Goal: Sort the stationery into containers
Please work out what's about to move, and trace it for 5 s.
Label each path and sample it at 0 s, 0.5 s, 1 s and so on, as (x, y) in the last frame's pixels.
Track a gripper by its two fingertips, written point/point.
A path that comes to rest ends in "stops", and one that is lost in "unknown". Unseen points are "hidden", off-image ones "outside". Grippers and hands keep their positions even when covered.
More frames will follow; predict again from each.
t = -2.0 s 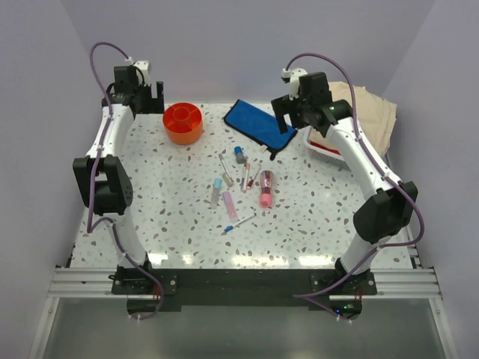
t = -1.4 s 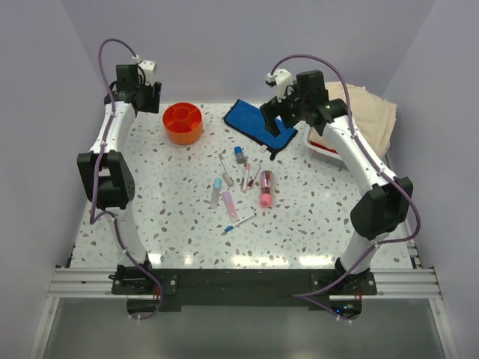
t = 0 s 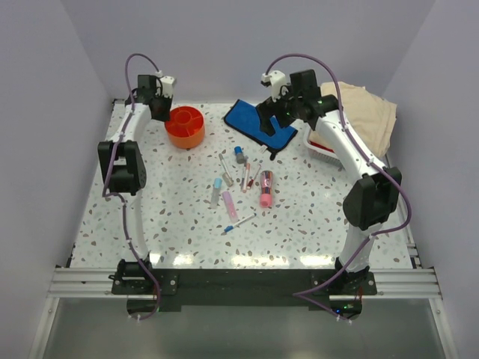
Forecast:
orange round organizer: (185, 127) (188, 147) (192, 172) (187, 170) (186, 177) stops
pink highlighter: (230, 206) (230, 206) (230, 206) (230, 206) (230, 206) (230, 206) (230, 206) (232, 206) (242, 185) (219, 152) (202, 135)
robot's left gripper: (170, 118)/(170, 118) (175, 137)/(175, 137) (181, 163)/(181, 163) (169, 148)/(169, 148) (170, 167)/(171, 167) (162, 155)/(174, 157) (137, 145)/(154, 146) (133, 150)/(150, 151) (132, 149)/(149, 151) (136, 161)/(153, 161) (130, 163)/(150, 162)
robot's right gripper: (261, 129)/(279, 114) (262, 141)/(277, 125) (256, 163)/(272, 150) (250, 169)/(267, 156) (238, 179)/(254, 167) (223, 196)/(242, 186) (222, 199)/(238, 192) (223, 200)/(232, 195) (234, 186)/(237, 184) (212, 124)/(216, 121) (195, 126)/(200, 123)

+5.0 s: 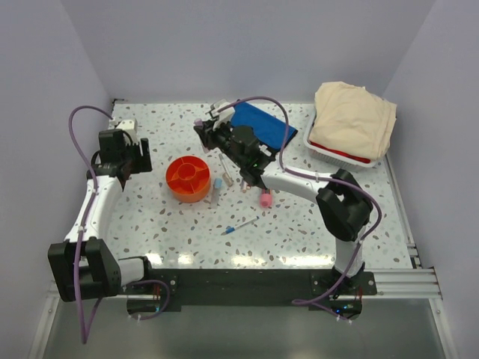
pink highlighter: (202, 135) (197, 150) (190, 162) stops
light blue highlighter: (216, 192) (216, 192) (216, 192) (216, 192) (216, 192) (216, 192) (216, 193) (215, 194) (231, 194) (229, 157) (195, 151)
small beige eraser: (228, 179) (228, 179) (228, 179) (228, 179) (228, 179) hidden hidden hidden hidden (247, 177) hidden
robot's left gripper: (130, 163)/(150, 162) (128, 165)/(150, 164) (128, 166)/(150, 165) (125, 162)/(147, 160) (121, 164)/(144, 162) (116, 170)/(139, 167) (116, 173)/(139, 170) (115, 173)/(138, 170) (116, 173)/(139, 170) (123, 169)/(145, 167) (133, 169)/(154, 167)
robot's right gripper: (196, 126)/(200, 123) (189, 140)/(193, 137) (184, 146)/(194, 140) (219, 145)/(229, 144) (223, 176)/(231, 177) (216, 182)/(225, 184) (216, 183)/(225, 185) (213, 185)/(220, 186) (226, 183)/(230, 184) (226, 144)/(230, 143) (189, 141)/(192, 138)

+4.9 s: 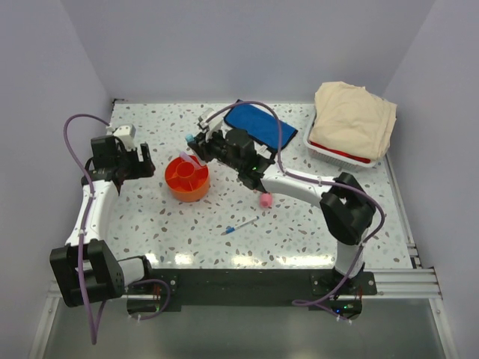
light blue highlighter: (196, 150) (191, 152) (190, 158) stops
white pen with grey cap: (230, 166) hidden hidden (230, 166) (230, 166) (230, 166) (230, 166) (231, 169) (228, 146) (192, 158) (187, 162)
robot's left gripper: (133, 169)/(154, 167) (129, 171)/(151, 169) (125, 172)/(147, 170) (121, 170)/(144, 168) (119, 170)/(143, 167) (116, 169)/(140, 166) (116, 170)/(140, 167) (117, 172)/(141, 169) (130, 175)/(151, 172) (134, 171)/(154, 168) (134, 169)/(154, 167)
robot's right gripper: (190, 142)/(193, 139) (184, 144)/(186, 141) (184, 151)/(188, 145) (187, 144)/(199, 131) (225, 156)/(229, 141) (227, 168)/(228, 156) (224, 166)/(225, 159) (219, 168)/(219, 168) (227, 145)/(227, 144) (187, 151)/(187, 150) (181, 154)/(181, 154)

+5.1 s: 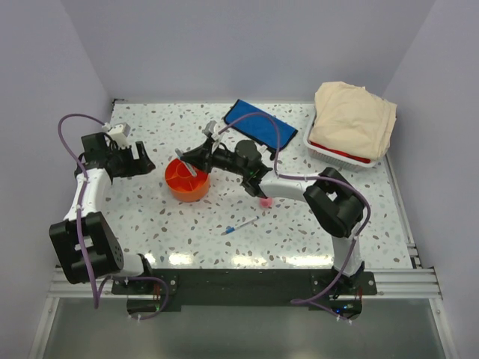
white pen with grey cap: (186, 162) (194, 172) (202, 177) stops
white pen with blue cap: (241, 225) (241, 225) (241, 225) (241, 225) (241, 225) (241, 225) (241, 225) (229, 210) (195, 164) (190, 154) (197, 157)
robot's left gripper: (134, 168)/(154, 166) (134, 166)/(154, 164) (132, 163)/(152, 160) (124, 153)/(147, 152) (124, 155)/(147, 155) (125, 157)/(148, 157) (127, 161)/(149, 161) (127, 160)/(149, 160) (129, 161)/(151, 161) (128, 156)/(150, 156) (128, 157)/(149, 156)
robot's right gripper: (181, 157)/(181, 156) (186, 165)/(189, 160) (200, 164)/(205, 153) (241, 230)/(234, 218) (239, 238)/(233, 228) (236, 235)/(232, 227) (234, 233)/(232, 228) (219, 222)/(219, 221) (187, 157)/(188, 157) (185, 148)/(185, 147) (193, 151)/(193, 150)

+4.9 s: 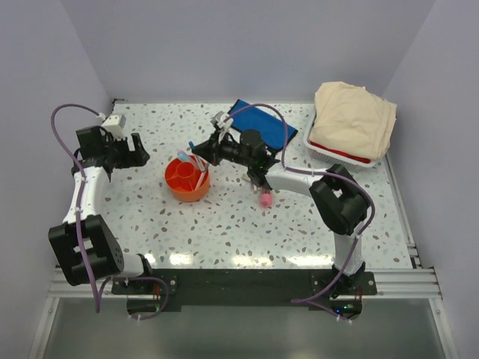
white pen with blue cap: (197, 156) (198, 163) (203, 176) stops
white pen with orange cap: (254, 177) hidden hidden (254, 177) (254, 177) (254, 177) (255, 177) (257, 179) (257, 178) (256, 170) (212, 154)
robot's left gripper: (128, 157)/(149, 156) (126, 155)/(147, 154) (126, 155)/(147, 154) (124, 147)/(146, 146) (123, 147)/(145, 145) (125, 155)/(147, 153) (126, 156)/(148, 154) (125, 156)/(147, 154) (125, 156)/(147, 154) (124, 155)/(146, 153) (130, 163)/(150, 160)
robot's right gripper: (192, 150)/(193, 149) (194, 156)/(194, 156) (194, 165)/(199, 158) (228, 120)/(236, 116) (253, 159)/(258, 158) (254, 166)/(259, 166) (254, 166)/(257, 166) (252, 170)/(257, 169) (252, 171)/(255, 171) (253, 165)/(253, 165) (210, 134)/(210, 133)

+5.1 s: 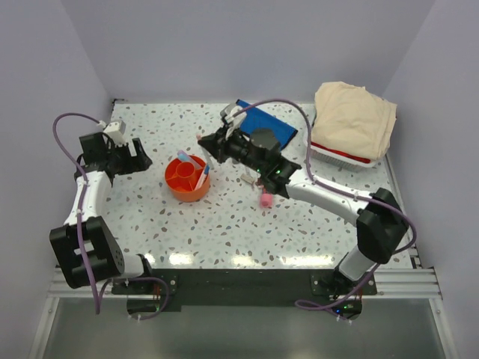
white pen with orange cap: (205, 152) (196, 158) (196, 166) (198, 175) stops
robot's left gripper: (130, 164)/(151, 161) (130, 162)/(150, 159) (130, 162)/(150, 159) (129, 161)/(150, 158) (135, 129)/(155, 135) (138, 123)/(159, 130) (134, 129)/(156, 135) (133, 129)/(154, 135) (134, 131)/(155, 136) stops
robot's right gripper: (201, 139)/(201, 139) (185, 150)/(185, 149) (191, 156)/(192, 155) (193, 165)/(200, 157) (230, 120)/(243, 112) (244, 178)/(252, 167) (246, 182)/(252, 171) stops

